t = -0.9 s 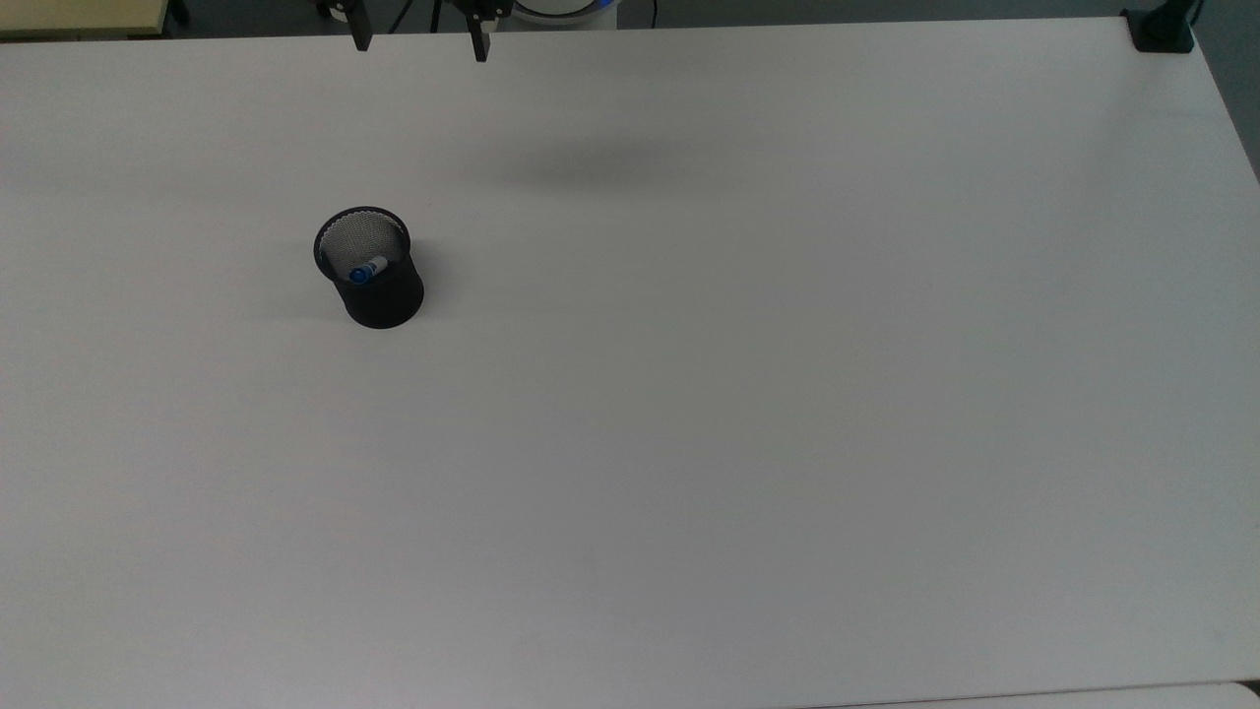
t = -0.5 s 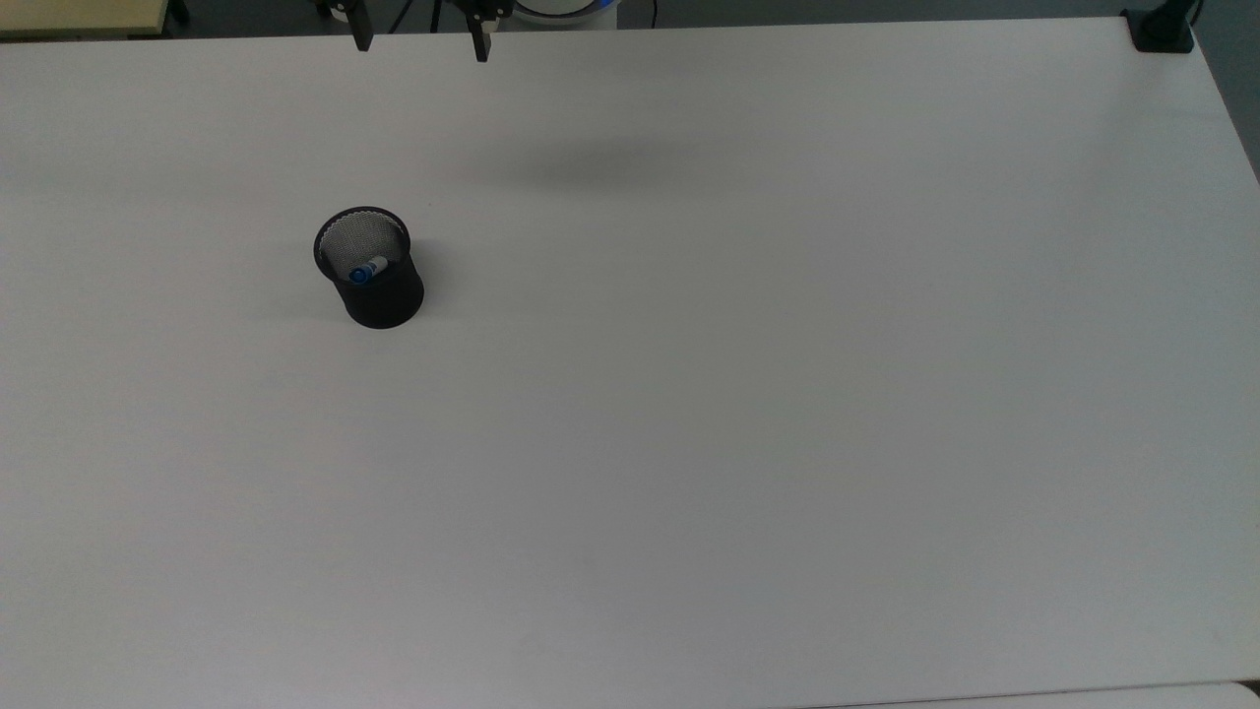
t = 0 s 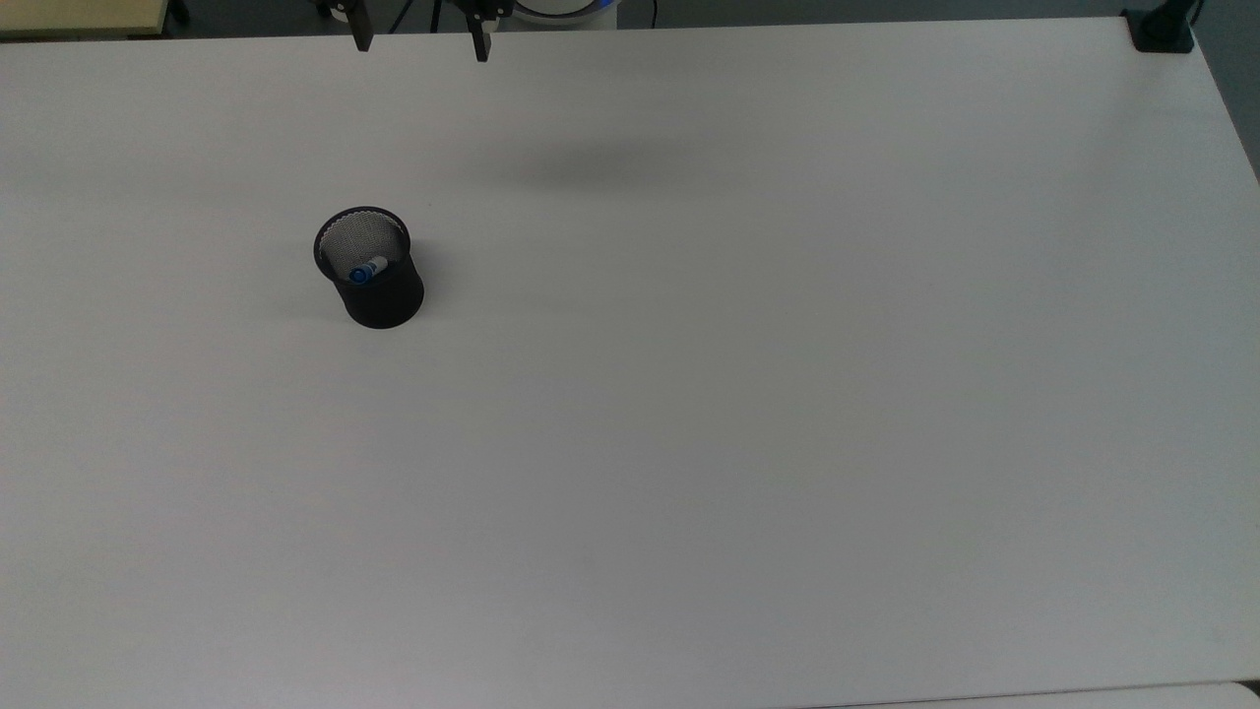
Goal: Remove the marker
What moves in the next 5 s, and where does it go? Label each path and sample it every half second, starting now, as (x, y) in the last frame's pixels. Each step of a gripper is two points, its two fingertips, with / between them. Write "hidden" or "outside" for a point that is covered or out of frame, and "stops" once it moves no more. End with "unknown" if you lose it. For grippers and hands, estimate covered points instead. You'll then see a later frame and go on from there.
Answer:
blue and white marker: (374, 268) (374, 268) (374, 268) (374, 268) (374, 268) (373, 269) (340, 235) (340, 155) (425, 118) (547, 175) (591, 247)
gripper: (371, 45)/(479, 55) (319, 67)/(430, 61) (305, 173)/(412, 171) (302, 241)/(403, 241) (322, 273)/(397, 272) (351, 289)/(370, 289) (328, 274)/(349, 275) (281, 143)/(305, 145) (417, 113)/(439, 113) (528, 197)/(547, 196) (578, 294)/(595, 296)

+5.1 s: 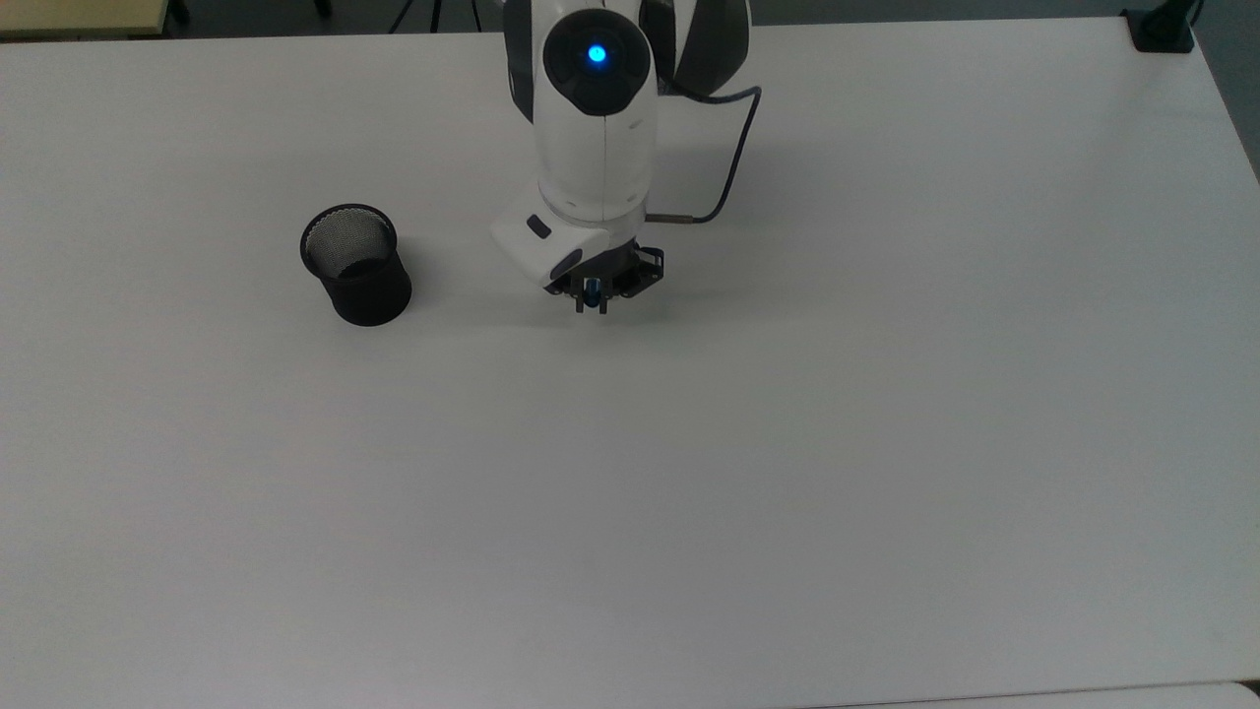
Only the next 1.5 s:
blue and white marker: (596, 260) (596, 284) stops
gripper: (585, 309)/(603, 311) (580, 339)/(603, 341) (534, 320)/(623, 331) (453, 152)/(555, 175)

